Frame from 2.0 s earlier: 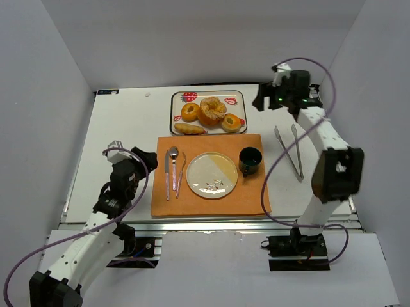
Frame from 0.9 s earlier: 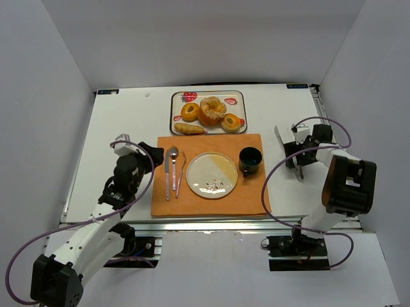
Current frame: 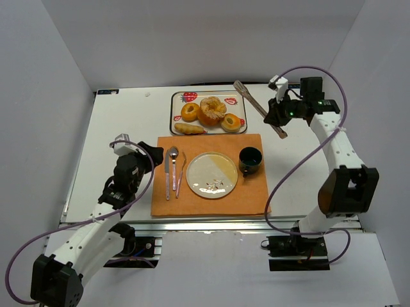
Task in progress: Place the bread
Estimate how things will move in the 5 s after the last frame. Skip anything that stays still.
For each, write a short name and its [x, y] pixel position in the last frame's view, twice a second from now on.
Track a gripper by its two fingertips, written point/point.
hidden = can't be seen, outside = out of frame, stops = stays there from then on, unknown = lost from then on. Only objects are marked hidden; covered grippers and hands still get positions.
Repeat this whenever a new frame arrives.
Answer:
metal tongs: [259, 108] [256, 120] [257, 122] [257, 120] [255, 120] [254, 120] [253, 123] [246, 131] [238, 170] [233, 158] [214, 126]
pale golden bagel: [231, 123] [231, 123] [231, 123] [231, 123] [231, 123] [231, 122] [229, 122] [213, 128] [210, 176] stops
robot's right gripper: [265, 120]/[267, 118] [260, 126]/[264, 124] [261, 128]/[266, 127] [261, 126]/[266, 124] [258, 126]/[264, 123] [258, 128]/[262, 127] [262, 120]/[264, 119] [248, 147]/[249, 145] [246, 176]/[248, 171] [242, 161]/[245, 153] [211, 123]/[213, 120]

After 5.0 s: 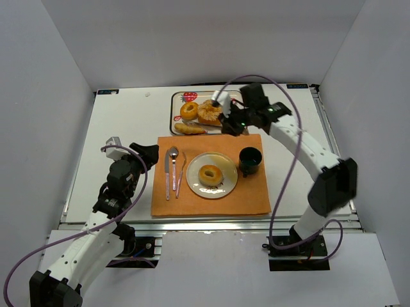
metal tongs: [215, 126] [207, 120] [204, 119] [204, 119] [202, 120] [202, 120] [217, 125] [231, 163] [235, 175] [238, 179] [241, 176]
orange-brown bagel: [190, 111] [189, 112] [190, 111] [190, 111] [190, 111] [189, 111] [191, 115] [204, 156] [209, 167] [210, 171] [209, 171]
robot's right gripper: [222, 131]/[223, 129] [209, 122]/[211, 116] [206, 122]/[207, 114] [208, 122]/[210, 114] [208, 123]/[210, 116] [204, 123]/[206, 118] [225, 131]/[228, 126] [249, 176]/[250, 170] [251, 182]/[252, 174] [252, 185]/[252, 175] [251, 173]/[252, 171]

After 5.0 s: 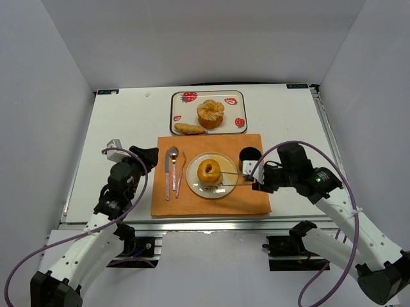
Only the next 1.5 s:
metal tongs: [239, 179] [273, 135] [283, 146] [291, 153]
robot's left gripper: [148, 153]/[156, 148] [159, 151]/[159, 151] [170, 158]/[181, 153] [184, 164]/[197, 163]
robot's right gripper: [252, 185]/[252, 175] [279, 136]/[281, 134] [294, 158]/[296, 158] [291, 159]/[308, 156]

